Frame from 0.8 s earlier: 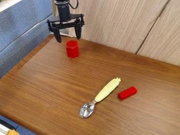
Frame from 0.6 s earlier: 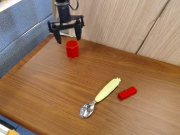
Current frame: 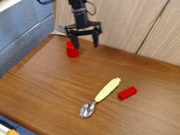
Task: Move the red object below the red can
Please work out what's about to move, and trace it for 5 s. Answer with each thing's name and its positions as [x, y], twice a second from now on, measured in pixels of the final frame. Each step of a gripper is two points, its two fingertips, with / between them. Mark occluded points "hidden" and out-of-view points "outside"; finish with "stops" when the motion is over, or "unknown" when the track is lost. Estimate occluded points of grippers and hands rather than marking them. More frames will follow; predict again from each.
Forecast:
red toy brick: [127, 93] [127, 93] [127, 93] [127, 93] [127, 93] [126, 91] [117, 80] [105, 68] [85, 61] [61, 69] [54, 69]
black robot gripper: [77, 49]/[96, 47] [105, 58]/[123, 61] [116, 72]/[132, 80] [124, 84]/[138, 96] [125, 86]/[136, 97] [127, 87]/[134, 94] [118, 77]/[124, 82] [106, 64]/[112, 68] [84, 58]/[91, 61] [58, 66]/[65, 67] [51, 68]/[58, 69]

